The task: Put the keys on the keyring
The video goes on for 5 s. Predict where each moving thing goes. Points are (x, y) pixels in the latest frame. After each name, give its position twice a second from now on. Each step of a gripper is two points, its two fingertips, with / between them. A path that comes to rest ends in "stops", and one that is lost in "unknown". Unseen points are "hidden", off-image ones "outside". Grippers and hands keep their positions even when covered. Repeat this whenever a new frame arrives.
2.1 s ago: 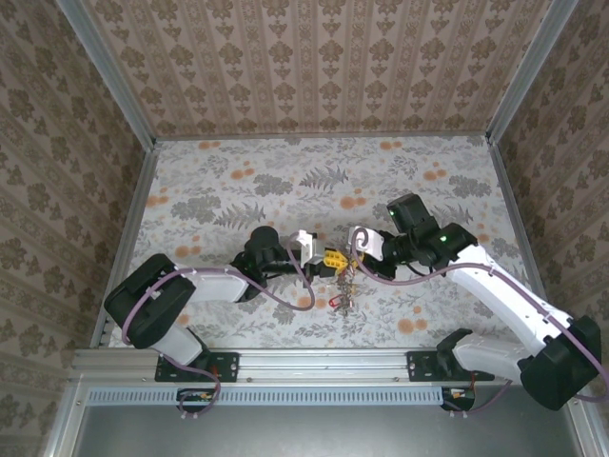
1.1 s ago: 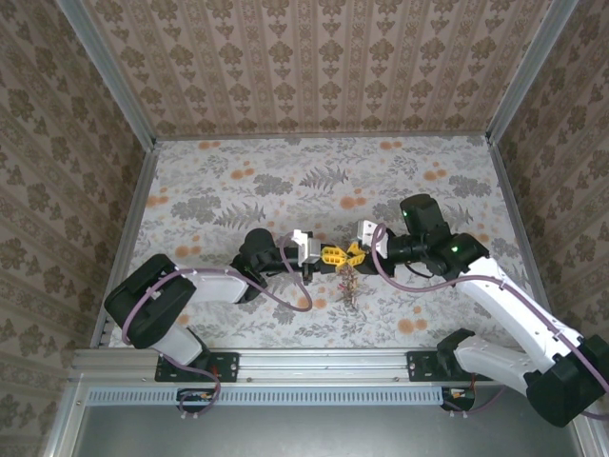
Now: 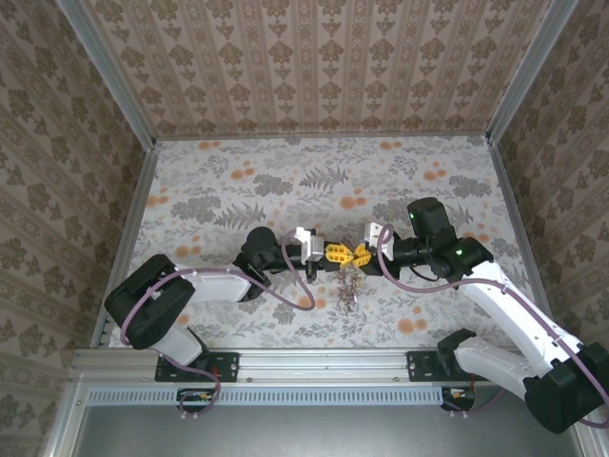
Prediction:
robot's left gripper: (352, 257)/(352, 257) (353, 257)/(353, 257) (350, 249)/(351, 258) (340, 256)/(341, 267) (343, 260)/(344, 271) (346, 266)/(346, 271) (346, 267)/(346, 267) (346, 268)/(346, 268) (349, 266)/(349, 266) stops
robot's right gripper: (353, 263)/(354, 257) (354, 261)/(354, 258) (355, 261)/(356, 261) (357, 265)/(357, 264) (355, 269)/(355, 268) (352, 268)/(352, 267) (355, 267)/(356, 261) (353, 272)/(353, 262) (351, 268)/(351, 267) (353, 268)/(353, 266) (358, 274)/(359, 264)

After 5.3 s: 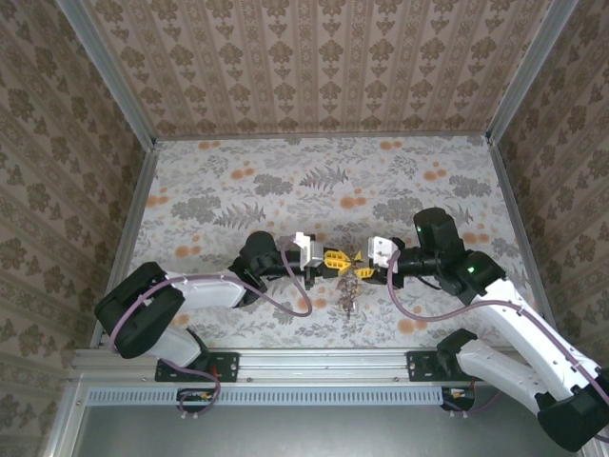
robot's right gripper: (355, 271)/(355, 261) (353, 266)/(353, 265) (354, 264)/(354, 263) (353, 262)/(353, 261) (352, 262)/(352, 261) (355, 270)/(357, 258) (348, 268)/(350, 256) (349, 265)/(350, 263) stops

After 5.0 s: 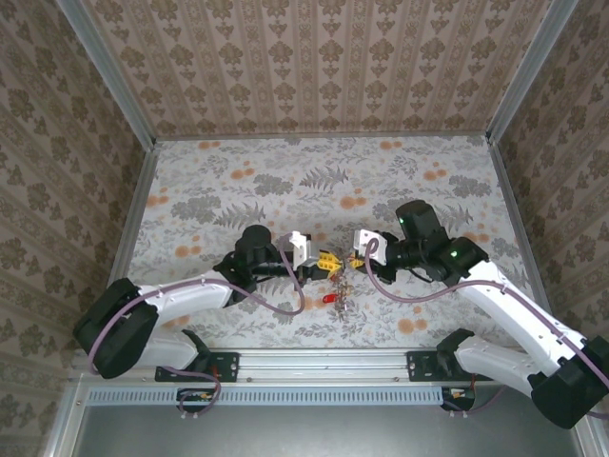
metal keyring disc with tagged keys: (342, 287) (342, 287) (343, 288) (343, 288) (344, 289) (343, 285) (342, 266) (292, 252) (306, 259) (333, 264) (342, 265)
robot's left gripper: (339, 266)/(339, 266) (341, 266)/(341, 266) (341, 267)/(341, 267) (342, 266)/(342, 266) (343, 268)/(343, 268) (342, 262)/(343, 265) (316, 235)/(321, 250) (199, 216)/(232, 212) (193, 242)/(225, 233) (199, 246)/(231, 238) (190, 239)/(223, 229)
robot's right gripper: (351, 263)/(351, 262) (352, 264)/(352, 263) (355, 267)/(355, 265) (354, 268)/(354, 267) (352, 262)/(352, 261) (352, 262)/(352, 260) (345, 231)/(344, 229) (296, 218)/(295, 217) (334, 249)/(334, 248) (380, 260)/(380, 259) (389, 266)/(390, 256)

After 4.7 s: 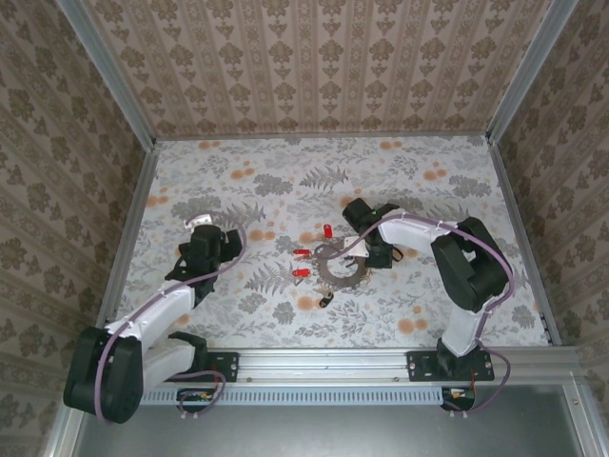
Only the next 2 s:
robot's left gripper: (196, 243)/(229, 234) (185, 239)/(218, 228) (193, 203)/(231, 211) (186, 231)/(221, 236) (192, 223)/(224, 227)
robot's right gripper: (381, 259)/(382, 257) (392, 262)/(394, 251) (395, 213)/(426, 184) (406, 241)/(440, 234) (398, 221)/(430, 216)

